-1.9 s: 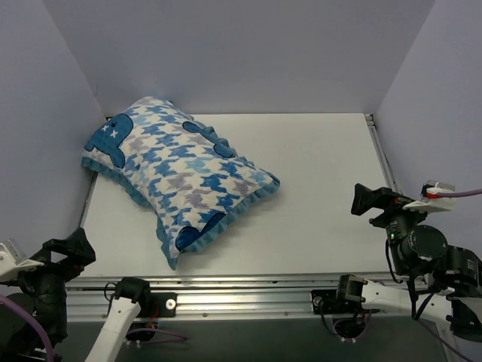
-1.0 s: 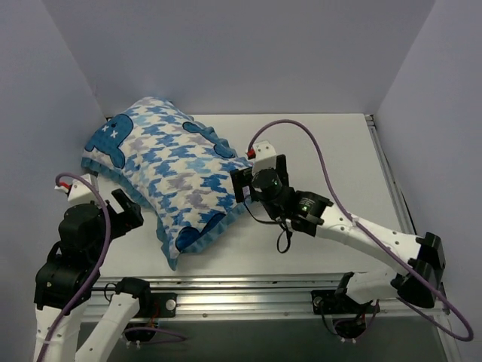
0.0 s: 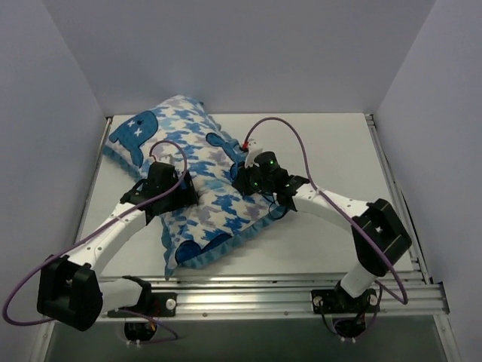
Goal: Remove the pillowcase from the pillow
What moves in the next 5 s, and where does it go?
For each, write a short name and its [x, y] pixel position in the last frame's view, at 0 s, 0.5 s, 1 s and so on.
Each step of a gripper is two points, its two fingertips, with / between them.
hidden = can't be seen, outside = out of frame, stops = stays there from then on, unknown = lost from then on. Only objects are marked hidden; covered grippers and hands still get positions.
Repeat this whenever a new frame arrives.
blue-trimmed patterned pillowcase: [193, 178] [215, 211] [219, 218] [219, 211] [256, 191] [247, 201] [239, 211] [237, 215] [234, 213] [214, 218] [208, 219]
robot's left gripper: [177, 205]/[199, 198] [184, 237]/[208, 234] [163, 199]/[187, 190] [180, 205]/[201, 197] [212, 181]/[234, 175] [188, 190]/[208, 179] [149, 212]/[172, 201] [184, 192]/[207, 183] [207, 186]/[207, 186] [173, 225]/[189, 218] [180, 180]/[204, 177]
robot's right gripper: [232, 185]/[234, 184] [242, 232]/[261, 222] [248, 176]/[271, 173] [234, 183]/[241, 182] [252, 151]/[255, 150] [221, 179]/[225, 177] [186, 196]/[208, 177] [260, 206]/[288, 199] [255, 202]/[276, 200] [232, 151]/[253, 149] [270, 168]/[297, 167]

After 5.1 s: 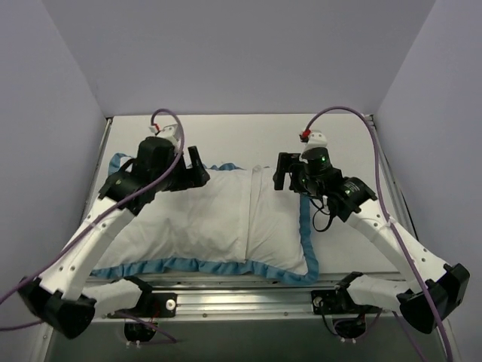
blue-trimmed patterned pillowcase: [207, 219] [198, 219] [188, 225] [188, 225] [190, 224] [190, 224] [192, 223] [191, 223] [191, 218] [187, 221] [187, 222]
robot's left gripper: [184, 179]/[209, 176] [186, 200]/[207, 194] [188, 173]/[212, 172] [199, 195]/[221, 191] [202, 195]/[222, 189] [201, 195]/[222, 189] [201, 197]/[221, 191] [201, 195]/[222, 192] [225, 146]/[249, 149] [241, 170]/[257, 170] [245, 176]/[245, 176]
robot's right gripper: [274, 176]/[301, 176] [260, 193]/[281, 192] [247, 156]/[271, 151] [247, 177]/[269, 170] [269, 177]/[289, 175] [243, 172]/[268, 165] [279, 176]/[292, 176] [269, 181]/[271, 181] [260, 169]/[262, 169] [259, 174]/[261, 174] [257, 169]/[259, 168]

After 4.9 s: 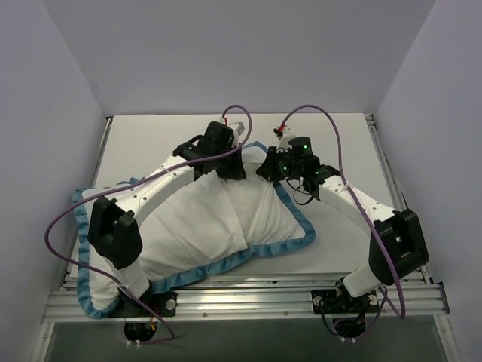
white pillow: [188, 218] [188, 221] [188, 226] [189, 218] [186, 212] [186, 217] [186, 219] [187, 217] [189, 210] [190, 207] [190, 211]
robot's left gripper: [245, 177]/[245, 177] [242, 188]/[242, 188] [250, 208]/[250, 208] [230, 179]/[230, 179] [236, 156]/[239, 156] [243, 167]/[263, 180] [247, 184]/[254, 190] [250, 186]/[250, 186] [230, 171]/[230, 171] [228, 167]/[228, 167] [218, 158]/[242, 161]
robot's right gripper: [258, 171]/[259, 171] [257, 160]/[259, 160] [262, 164]/[263, 164] [269, 172]/[270, 173] [282, 164]/[292, 165] [283, 167]/[302, 168] [260, 194]/[280, 194] [256, 202]/[270, 203] [288, 206]/[290, 206] [288, 199]/[291, 200] [285, 175]/[308, 177]

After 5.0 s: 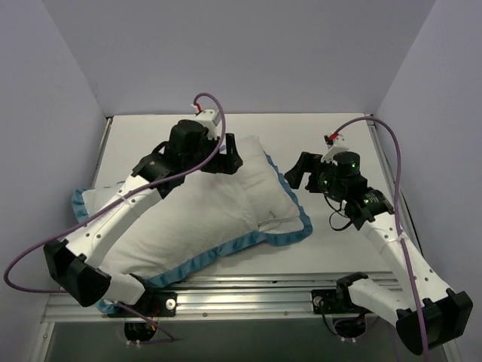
blue-trimmed patterned pillowcase: [189, 216] [192, 215] [211, 191] [220, 183] [212, 175] [210, 173] [210, 176] [212, 169] [212, 166] [227, 159] [257, 165]
white pillow: [190, 211] [192, 211] [210, 185] [218, 174] [212, 165] [210, 163] [219, 169] [235, 184] [240, 189] [245, 188] [250, 182]
robot's left gripper: [218, 158]/[242, 161] [181, 217]/[206, 211] [203, 168]/[227, 164] [189, 162]/[213, 159] [191, 228]/[212, 225] [210, 220]/[212, 220] [197, 203]/[197, 203] [194, 199]/[199, 196] [176, 195]/[196, 185] [200, 183]/[219, 175] [193, 155]/[215, 151]
robot's right gripper: [285, 175]/[308, 177] [262, 196]/[266, 196] [260, 212]/[262, 212] [237, 209]/[240, 209] [231, 197]/[233, 197] [230, 196]/[232, 195] [245, 191]/[247, 189] [261, 218]/[266, 213] [252, 197]/[272, 183] [261, 203]/[283, 198] [232, 207]/[251, 201]

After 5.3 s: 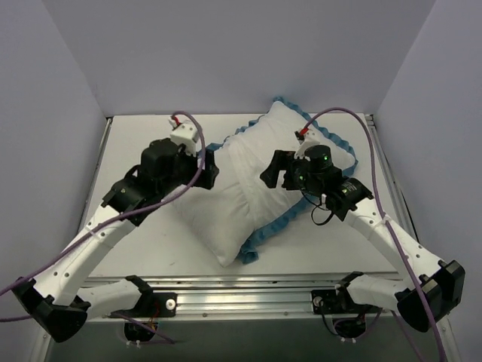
blue-trimmed patterned pillowcase: [277, 168] [277, 168] [279, 166] [283, 162] [284, 161] [284, 164] [283, 168] [283, 172] [282, 173] [285, 174] [288, 174]
white pillow: [254, 179] [254, 179] [254, 176] [259, 171] [262, 168] [258, 173] [253, 181] [247, 189] stops
robot's left gripper: [191, 161]/[217, 168] [229, 205]/[252, 223] [228, 219]/[243, 228] [241, 207]/[241, 207] [247, 201]/[247, 201] [231, 200]/[231, 200] [199, 200]/[199, 200] [195, 215]/[218, 218] [195, 172]/[219, 172] [210, 170]/[228, 167] [227, 165]/[227, 165]
robot's right gripper: [260, 176]/[282, 176] [272, 175]/[294, 178] [280, 185]/[302, 189] [272, 205]/[293, 208] [262, 211]/[278, 213] [274, 198]/[276, 198] [317, 164]/[318, 165] [322, 157]/[332, 165] [313, 161]/[335, 173] [302, 166]/[325, 174] [282, 166]/[305, 168]

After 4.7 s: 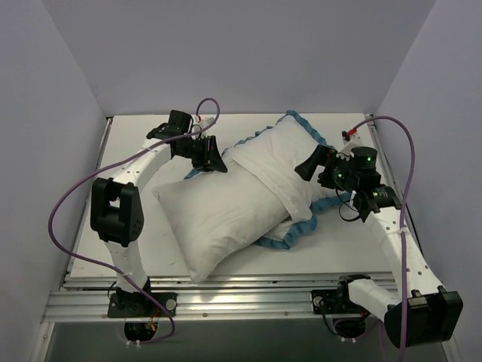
blue-trimmed patterned pillowcase: [286, 174] [288, 174] [290, 174] [287, 175] [284, 172] [272, 158] [266, 174] [277, 184] [279, 179] [277, 170] [273, 168]
white pillow: [249, 195] [246, 191] [238, 190] [237, 192] [232, 190] [210, 174] [204, 186] [218, 191] [222, 188] [221, 185] [219, 184]
robot's left gripper: [222, 172]/[227, 170] [228, 157]/[228, 157] [223, 156]/[223, 156] [220, 158]/[220, 158] [214, 159]/[214, 159] [193, 159]/[193, 159] [175, 170]/[175, 170] [191, 154]/[203, 153] [198, 181]/[221, 195] [215, 189]/[235, 207] [227, 191]/[244, 210]
robot's right gripper: [296, 168]/[318, 174] [271, 152]/[296, 151] [242, 152]/[264, 146] [241, 157]/[251, 153] [252, 152]/[254, 152] [334, 126]/[335, 127] [311, 126]/[314, 128] [263, 188]/[277, 188] [261, 168]/[278, 170] [260, 154]/[284, 157] [282, 166]/[308, 170]

